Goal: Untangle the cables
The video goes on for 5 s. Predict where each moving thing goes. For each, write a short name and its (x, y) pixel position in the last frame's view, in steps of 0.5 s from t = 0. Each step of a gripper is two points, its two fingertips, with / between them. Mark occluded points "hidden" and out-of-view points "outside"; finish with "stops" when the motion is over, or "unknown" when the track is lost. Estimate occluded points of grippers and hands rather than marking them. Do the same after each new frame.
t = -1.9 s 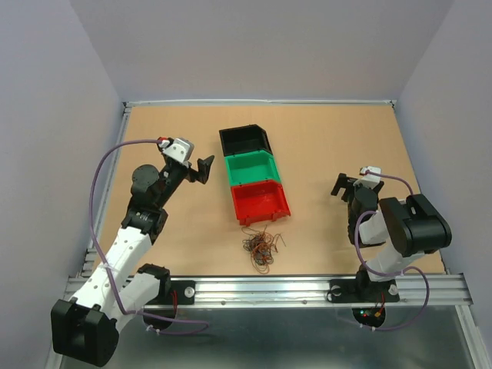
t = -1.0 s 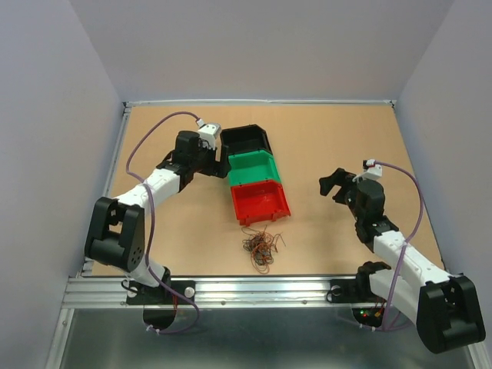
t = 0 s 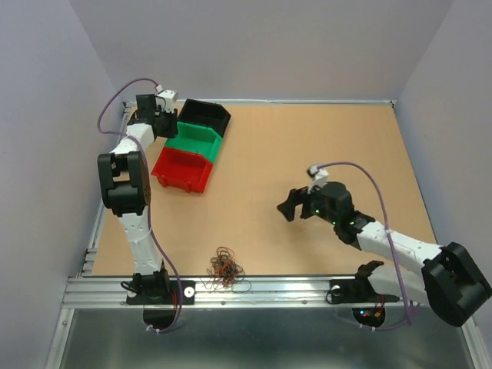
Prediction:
tangle of orange and dark cables: (224, 269) (220, 271) (239, 244) (269, 185) (236, 239) (232, 228) (245, 197) (263, 176) (266, 177) (264, 183) (258, 189)
single thin dark cable: (224, 269) (220, 271) (239, 244) (269, 185) (236, 239) (232, 228) (245, 197) (261, 175) (265, 176) (263, 182) (257, 186)
robot's left gripper: (173, 131)/(179, 132) (155, 101)/(179, 108) (199, 116)/(221, 127) (218, 113)/(239, 125) (210, 121)/(233, 129) (206, 120)/(229, 128) (217, 124)/(238, 135) (240, 143)/(252, 163) (262, 161)/(268, 186) (262, 174)/(262, 175) (263, 170)/(263, 170)
robot's right gripper: (277, 206)/(296, 198) (230, 271)/(239, 248) (245, 223)/(245, 223) (266, 171)/(269, 169) (252, 197)/(276, 183) (235, 249)/(236, 245) (280, 170)/(280, 170) (271, 181)/(271, 181) (273, 180)/(273, 180) (273, 181)/(273, 181) (260, 187)/(278, 177)

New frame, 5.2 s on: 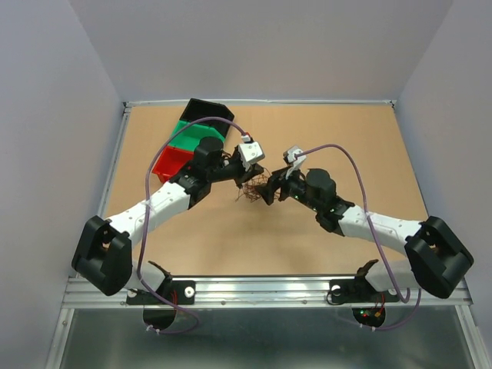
tangle of orange and dark cables: (256, 188) (252, 175) (296, 133) (309, 148) (307, 143) (306, 139) (366, 165) (343, 175) (314, 191) stops
single thin dark cable: (255, 185) (261, 148) (243, 92) (234, 115) (229, 105) (224, 96) (166, 100) (177, 108) (192, 114) (200, 131) (205, 142)
robot's left gripper: (264, 170)/(264, 170) (272, 110)/(272, 110) (190, 38)/(190, 38) (167, 79)/(167, 79) (182, 84)/(182, 84) (224, 77)/(224, 77) (92, 59)/(92, 59) (156, 52)/(156, 52) (168, 58)/(168, 58) (174, 75)/(174, 75) (182, 95)/(182, 95)
robot's right gripper: (254, 187)/(270, 174) (252, 184)/(254, 183) (298, 144)/(298, 144) (315, 156)/(316, 156) (320, 163)/(321, 163) (274, 153)/(275, 153) (392, 182)/(392, 183) (342, 164)/(343, 164) (305, 178)/(323, 181) (260, 182)/(277, 173) (225, 168)/(238, 149)

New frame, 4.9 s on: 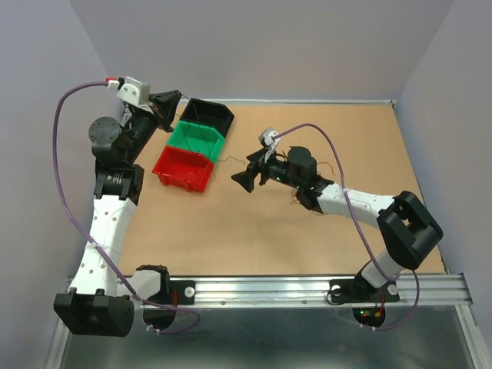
single thin dark cable: (206, 142) (201, 143) (202, 144) (205, 146) (212, 152) (240, 156) (244, 142) (218, 173) (225, 170) (222, 172) (221, 173)
robot's left gripper: (179, 91)/(179, 91) (187, 98)/(187, 98) (187, 99)/(187, 99) (188, 100)/(188, 100) (178, 95)/(178, 95) (222, 132)/(222, 132) (226, 149)/(226, 149) (227, 139)/(227, 139) (204, 145)/(204, 145) (207, 152)/(207, 152) (204, 150)/(204, 150)
robot's right gripper: (231, 175)/(245, 157) (203, 167)/(211, 145) (205, 178)/(210, 155) (201, 177)/(205, 161) (208, 172)/(208, 172) (236, 149)/(236, 149) (237, 106)/(237, 106) (202, 177)/(202, 177) (221, 148)/(221, 148) (212, 149)/(212, 149) (206, 164)/(206, 164)

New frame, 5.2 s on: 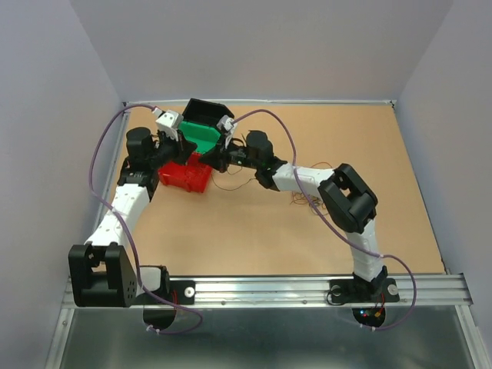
joined black, green and red bins: (194, 145) (194, 145) (194, 145) (194, 145) (203, 143) (210, 150) (211, 155) stops
single thin dark cable: (221, 174) (188, 142) (171, 130) (190, 153) (208, 169) (224, 179) (236, 184) (243, 185) (252, 186) (260, 182) (240, 170)
robot's left gripper: (196, 144)/(196, 144) (158, 127)/(158, 127) (148, 117)/(148, 117) (156, 127)/(156, 127) (183, 145)/(183, 145) (179, 150)/(188, 153) (190, 160)/(196, 163) (197, 158)/(207, 165) (246, 161)/(255, 184) (245, 173)/(252, 193) (246, 176)/(246, 176)
robot's right gripper: (198, 160)/(198, 160) (169, 120)/(169, 120) (165, 108)/(165, 108) (183, 143)/(183, 143) (182, 170)/(182, 170) (212, 178)/(215, 177) (206, 173)/(220, 165) (224, 174)/(244, 164) (285, 151)/(310, 154) (326, 159)/(348, 166) (315, 167)/(337, 172)

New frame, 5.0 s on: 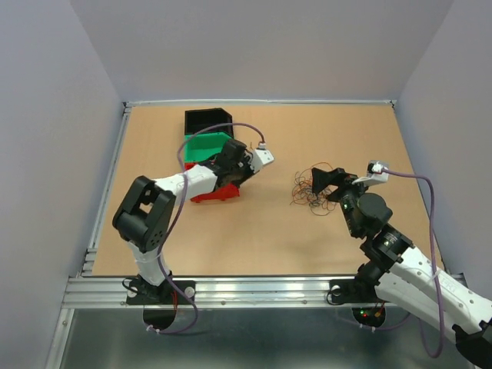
tangle of orange and dark cables: (314, 191) (314, 191) (314, 191) (314, 191) (314, 191) (314, 191) (314, 191) (314, 191) (313, 190) (308, 188) (303, 185)
single thin dark cable: (240, 170) (221, 156) (201, 174) (192, 180) (197, 177) (211, 178) (211, 174) (211, 174) (211, 174) hidden hidden
robot's left gripper: (246, 175)/(246, 175) (224, 158)/(224, 158) (205, 176)/(205, 176) (199, 180)/(199, 180) (198, 182)/(198, 182) (213, 183)/(213, 183) (208, 160)/(212, 169) (206, 147)/(216, 162) (231, 122)/(247, 136) (225, 136)/(242, 148) (228, 144)/(242, 153)
robot's right gripper: (315, 167)/(337, 172) (310, 173)/(333, 177) (306, 175)/(329, 179) (305, 175)/(328, 178) (303, 176)/(325, 179) (299, 177)/(321, 179) (296, 179)/(318, 180) (290, 185)/(313, 186) (298, 180)/(315, 182) (299, 182)/(299, 182) (299, 174)/(299, 174)

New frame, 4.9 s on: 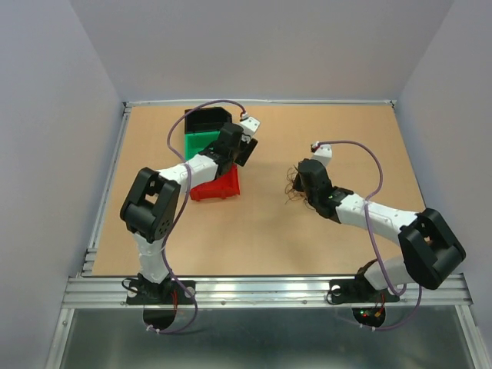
joined black, green and red bins: (211, 154) (210, 154) (210, 154) (208, 153) (196, 152) (178, 157) (178, 157) (178, 157) (178, 157) (177, 156) (175, 154)
single thin dark cable: hidden hidden (211, 174) (211, 174) hidden (205, 169) (206, 168) (207, 165) (205, 163) stops
robot's left gripper: (227, 143)/(243, 153) (232, 151)/(232, 151) (231, 148)/(231, 148) (217, 160)/(217, 160) (208, 173)/(214, 184) (205, 146)/(215, 161) (196, 139)/(210, 152) (197, 150)/(197, 150) (189, 137)/(197, 144) (196, 145)/(203, 151) (194, 153)/(194, 153)

